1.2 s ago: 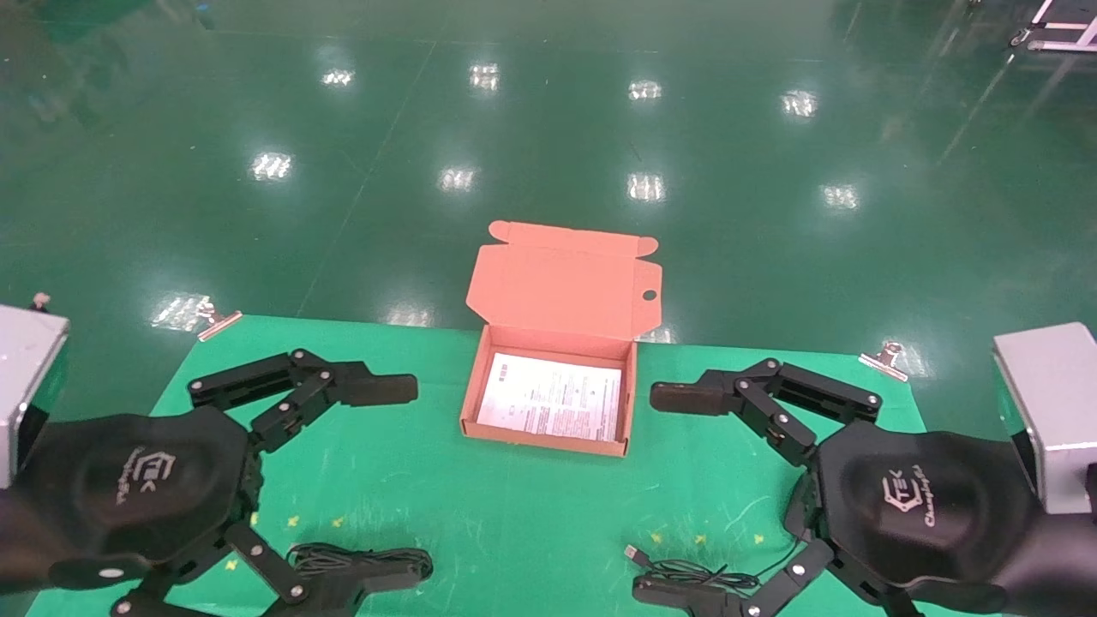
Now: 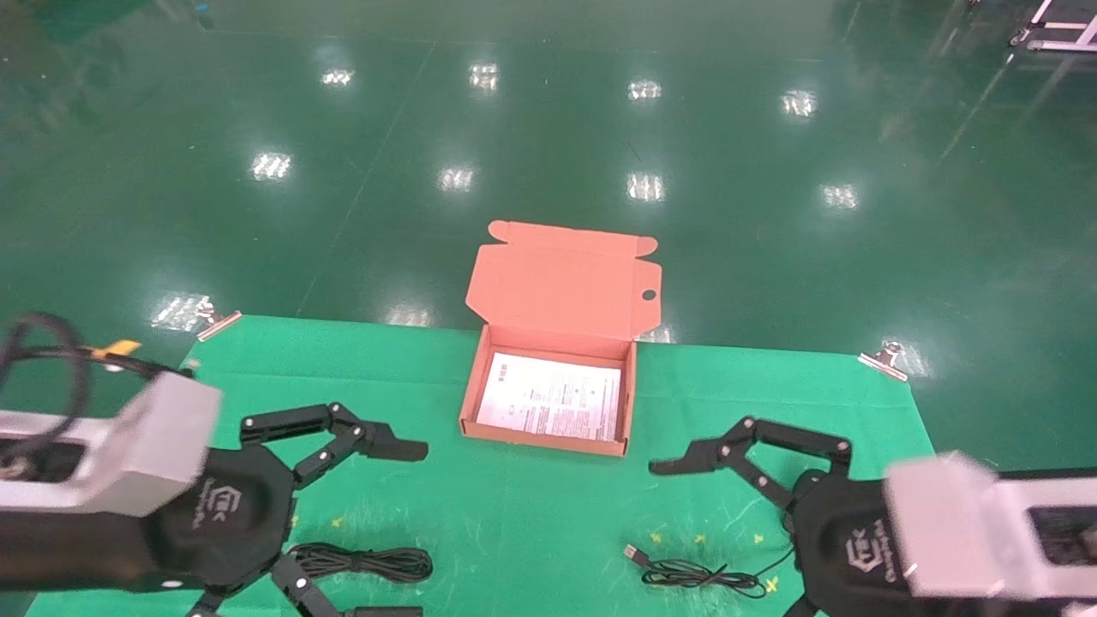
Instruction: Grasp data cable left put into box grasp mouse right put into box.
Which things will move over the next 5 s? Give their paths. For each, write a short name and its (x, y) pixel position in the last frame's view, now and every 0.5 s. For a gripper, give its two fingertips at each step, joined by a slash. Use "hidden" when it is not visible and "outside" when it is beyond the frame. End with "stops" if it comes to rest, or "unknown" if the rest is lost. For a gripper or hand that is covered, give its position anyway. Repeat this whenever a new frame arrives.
black coiled data cable: (360, 562) (360, 562) (360, 562) (360, 562) (360, 562) (360, 562) (362, 557) (364, 552) (361, 506) (359, 386) (388, 253)
black wired mouse: (811, 504) (811, 504) (811, 504) (811, 504) (811, 504) (811, 504) (811, 504) (811, 504) (807, 484) (743, 395) (605, 264)
robot's left gripper: (408, 607)/(418, 475) (369, 605)/(394, 504) (347, 585)/(375, 504) (349, 586)/(364, 513) (357, 584)/(362, 516) (350, 589)/(355, 523) (354, 583)/(358, 529) (359, 570)/(361, 543) (355, 549)/(356, 539) (357, 399)/(357, 391) (383, 261)/(382, 252)
robot's right gripper: outside/(666, 493) outside/(712, 561) outside/(749, 564) outside/(737, 550) outside/(721, 546) (743, 614)/(719, 545) (738, 606)/(719, 551) (730, 592)/(721, 565) (730, 555)/(728, 547) (719, 339)/(719, 333) (600, 169)/(600, 163)

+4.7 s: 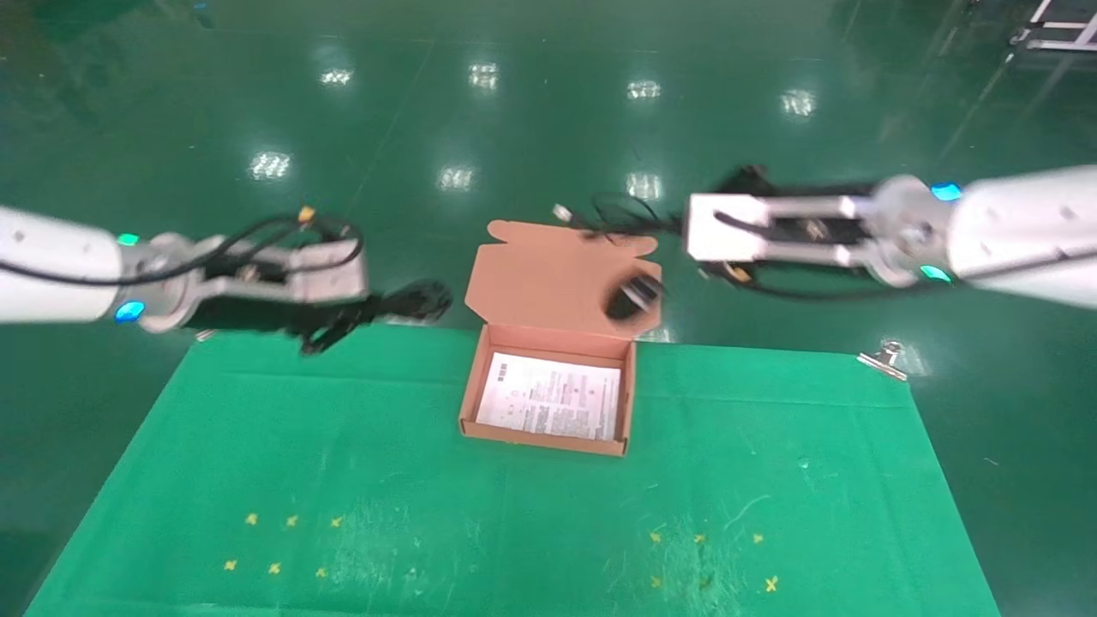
black coiled data cable: (381, 308) (393, 216) (334, 221) (270, 227) (257, 228) (271, 233) (397, 289) (527, 330) (559, 355) (557, 371) (555, 377)
black wired mouse: (633, 297) (586, 242) (557, 231) (520, 327) (516, 398) (518, 401) (529, 405) (531, 406) (533, 408) stops
robot's left gripper: (372, 330)/(371, 321) (379, 238)/(378, 229) (319, 231)/(317, 222) (246, 245)/(244, 236) (239, 248)/(238, 239) (265, 256)/(263, 247) (384, 295)/(383, 287) (511, 336)/(511, 328) (549, 362)/(549, 355) (546, 342)/(546, 326) (531, 275)/(527, 236)
robot's right gripper: (673, 253)/(673, 247) (571, 143)/(571, 137) (537, 167)/(536, 161) (516, 267)/(515, 261) (539, 335)/(541, 330) (554, 345)/(557, 337) (630, 304)/(638, 277) (689, 310)/(705, 254) (703, 327)/(723, 257) (696, 308)/(716, 236) (683, 245)/(700, 167)

